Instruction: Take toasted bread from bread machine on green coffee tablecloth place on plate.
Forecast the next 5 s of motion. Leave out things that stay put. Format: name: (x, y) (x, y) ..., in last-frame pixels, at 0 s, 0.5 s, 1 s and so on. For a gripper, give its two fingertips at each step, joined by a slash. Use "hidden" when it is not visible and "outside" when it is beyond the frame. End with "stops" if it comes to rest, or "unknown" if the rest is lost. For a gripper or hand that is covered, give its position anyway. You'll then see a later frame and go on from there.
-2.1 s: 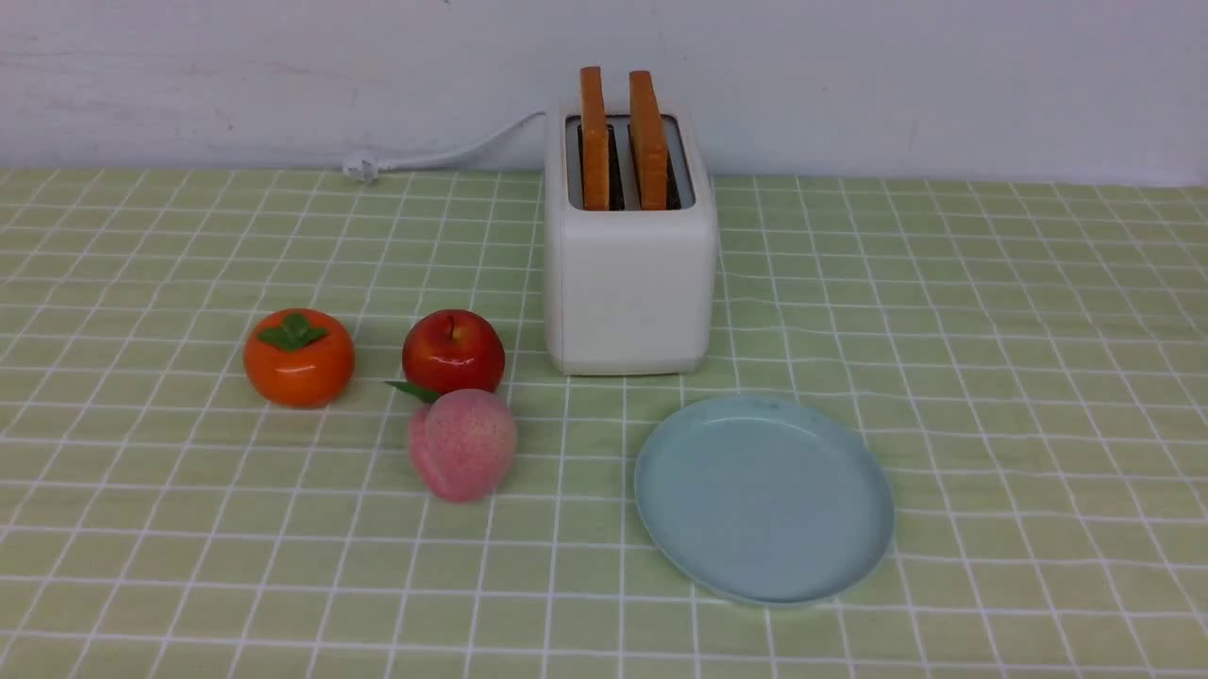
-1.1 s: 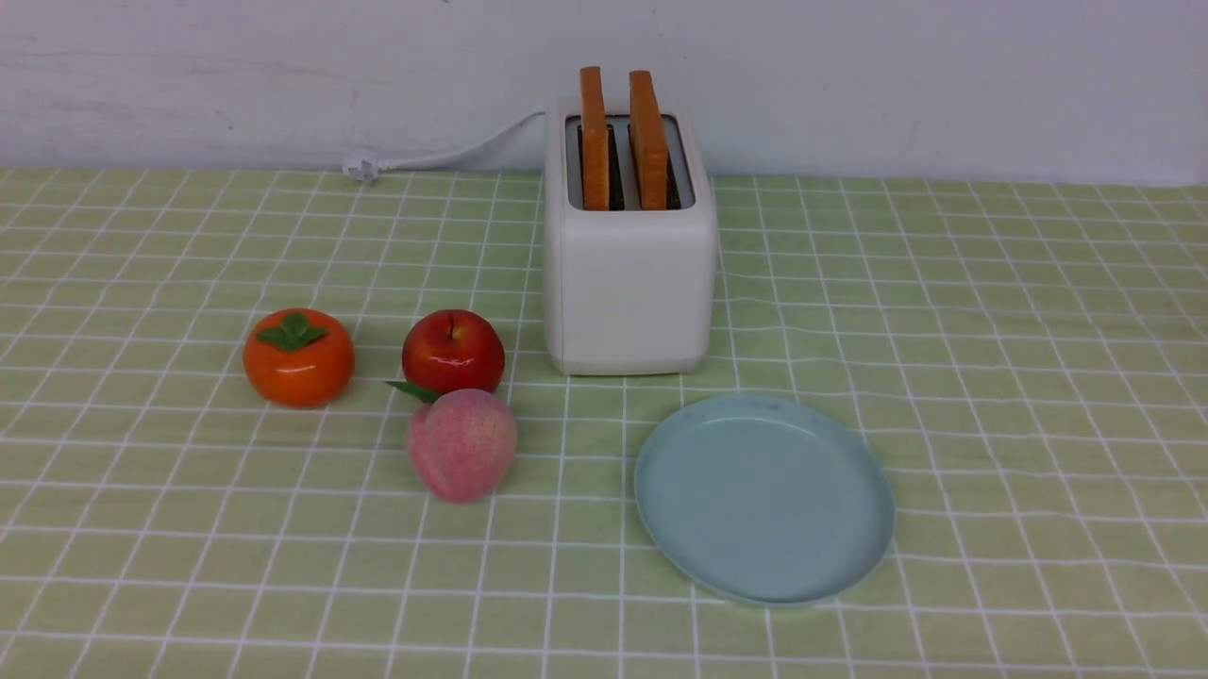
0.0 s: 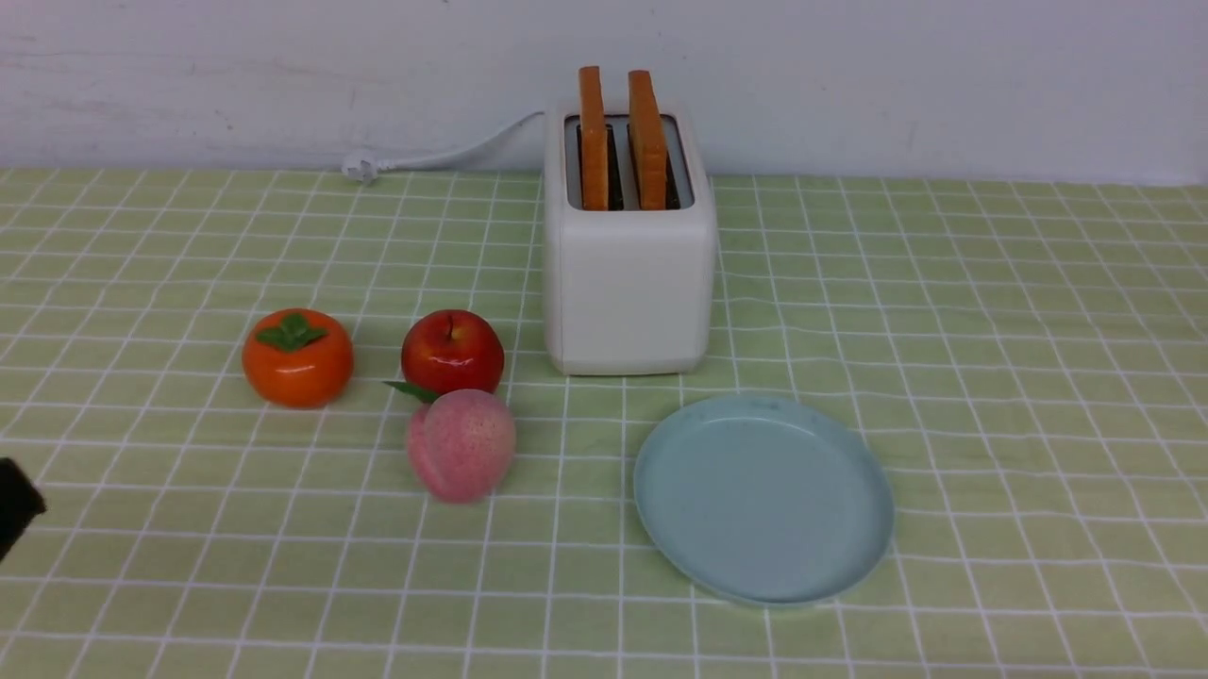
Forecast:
slice of toast: (595, 143) (595, 143) (595, 143) (595, 143) (595, 143) (594, 112) (646, 83) (771, 309) (817, 470) (806, 481) (781, 491)
robot's left gripper: (11, 484)/(11, 484) (298, 281)/(298, 281) (528, 195)/(593, 197) (558, 161)/(623, 159) (581, 128)/(641, 132) (596, 125)/(612, 126) outside (826, 297)/(846, 301) (835, 404)/(852, 405) (767, 440)/(820, 434) (561, 410)/(639, 408)

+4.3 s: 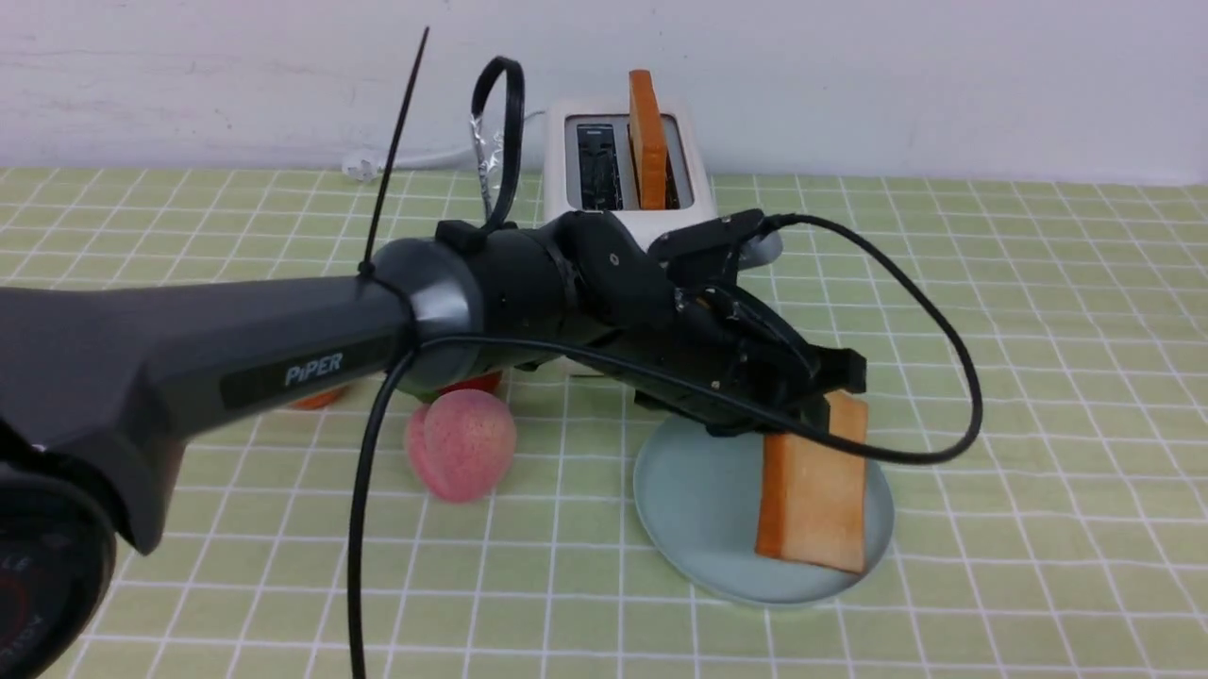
slice of toast: (815, 477) (791, 487) (766, 498) (751, 504) (751, 504) (751, 504) (751, 504) (754, 503) (766, 501) stops
slice of toast: (647, 145) (647, 145) (647, 145) (646, 145) (644, 145) (642, 145) (715, 90) (792, 439) (762, 454) (748, 468) (754, 482)
robot's left gripper: (807, 417)/(829, 415) (632, 438)/(718, 429) (587, 266)/(587, 266) (229, 475)/(229, 475) (245, 567)/(245, 567) (270, 575)/(270, 575) (270, 576)/(270, 576) (265, 581)/(265, 581) (206, 668)/(206, 668) outside outside
robot's right gripper: outside outside (1130, 630)/(1133, 629) (810, 293)/(813, 292) (622, 132)/(687, 116) (635, 162)/(649, 157) outside (770, 405)/(783, 405) (773, 410)/(784, 415) (893, 375)/(951, 388) outside

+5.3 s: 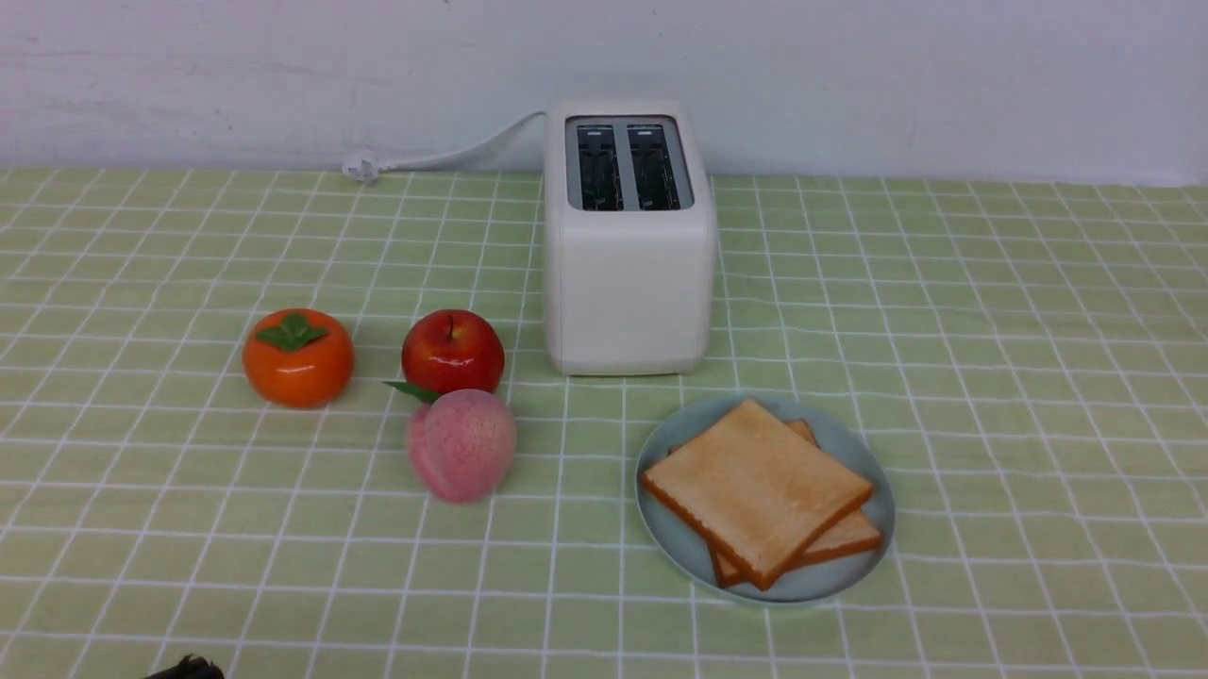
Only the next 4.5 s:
robot's left gripper: outside outside outside outside outside (34, 609)/(34, 609) outside stops

